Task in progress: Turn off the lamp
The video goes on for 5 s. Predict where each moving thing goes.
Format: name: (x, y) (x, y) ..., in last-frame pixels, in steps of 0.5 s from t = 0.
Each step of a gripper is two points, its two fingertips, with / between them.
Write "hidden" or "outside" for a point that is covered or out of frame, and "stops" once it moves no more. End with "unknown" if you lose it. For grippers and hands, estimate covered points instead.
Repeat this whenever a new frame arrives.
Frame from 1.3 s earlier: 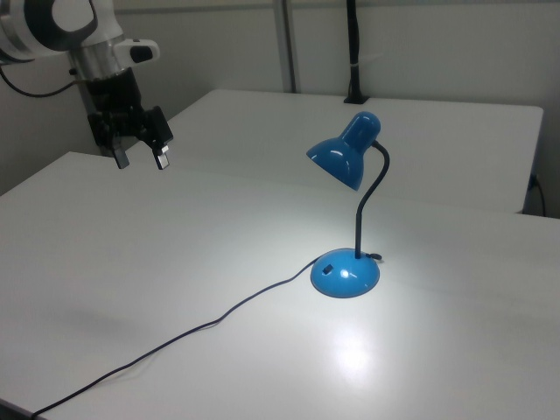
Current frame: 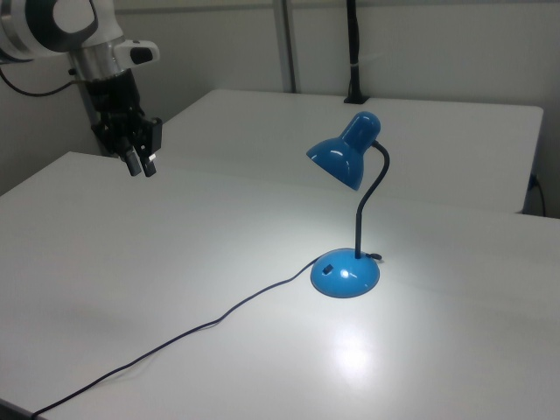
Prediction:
gripper: (153, 174)/(139, 174) (150, 177)/(149, 177) (202, 191)/(202, 191) (264, 235)/(264, 235) (292, 258)/(292, 258) (312, 264)/(312, 264) (322, 269)/(322, 268) (326, 269)/(326, 269) (326, 273)/(326, 272) (322, 274)/(321, 274) (251, 243)/(251, 243)

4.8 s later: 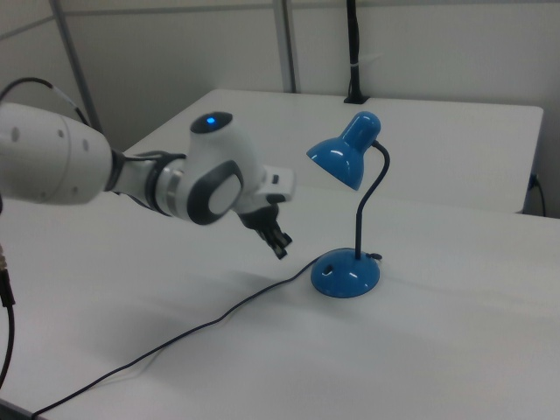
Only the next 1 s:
gripper: (285, 257)/(285, 256) (207, 225)/(207, 225) (161, 187)/(160, 187)

